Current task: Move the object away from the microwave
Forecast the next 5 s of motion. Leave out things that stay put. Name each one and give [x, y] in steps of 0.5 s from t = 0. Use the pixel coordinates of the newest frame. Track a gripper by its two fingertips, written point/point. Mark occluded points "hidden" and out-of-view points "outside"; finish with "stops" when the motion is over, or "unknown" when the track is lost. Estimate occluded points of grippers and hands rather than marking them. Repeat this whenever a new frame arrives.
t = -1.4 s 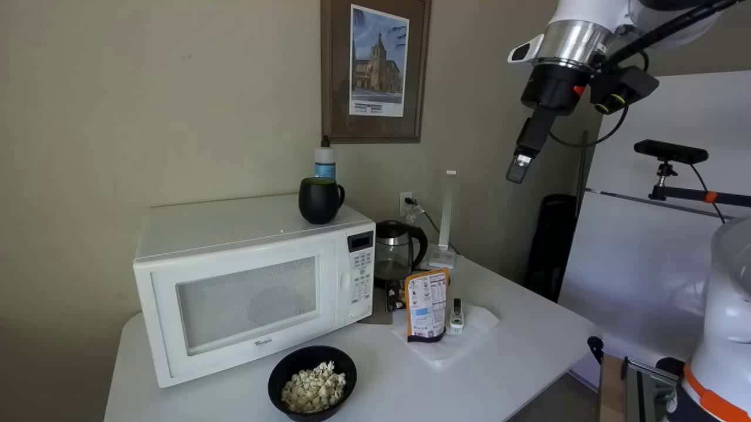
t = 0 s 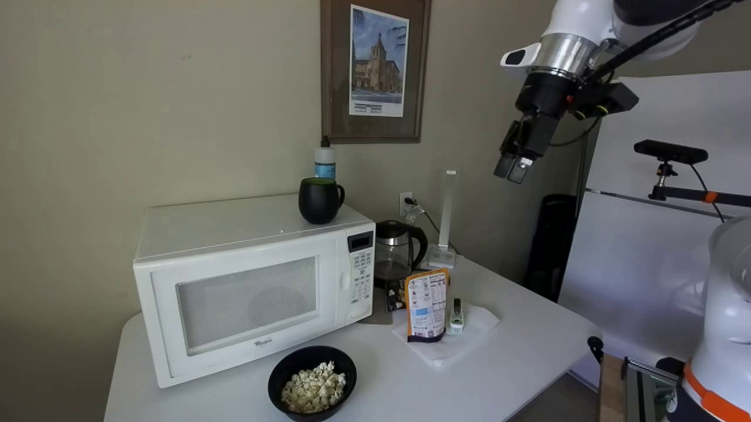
orange and white snack pouch: [426, 306] [426, 306] [426, 306] [426, 306] [426, 306] [426, 306] [426, 305] [426, 304] [433, 282] [444, 250] [462, 241]
gripper: [497, 178]/[511, 184] [468, 197]/[494, 206] [455, 219]/[483, 232] [454, 222]/[482, 235] [441, 236]/[467, 249] [426, 253]/[449, 266] [418, 268]/[436, 278] [419, 279]/[425, 282] [422, 277]/[423, 278] [438, 234]/[439, 234] [478, 209]/[478, 209]

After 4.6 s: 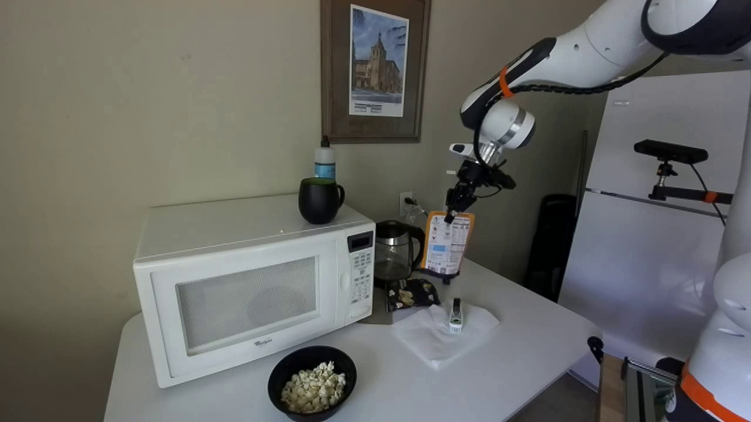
orange and white snack pouch: [446, 244] [466, 240] [487, 237] [494, 239] [488, 244] [480, 250] [477, 251] [473, 253] stops
gripper: [446, 224]/[447, 224] [484, 209]/[484, 210] [493, 218]/[493, 218] [492, 217]/[492, 217] [485, 228]/[485, 228] [480, 230]/[479, 230] [480, 232]/[479, 232] [476, 230]/[473, 230] [475, 222]/[460, 220] [495, 203]/[476, 204] [502, 198]/[488, 200]

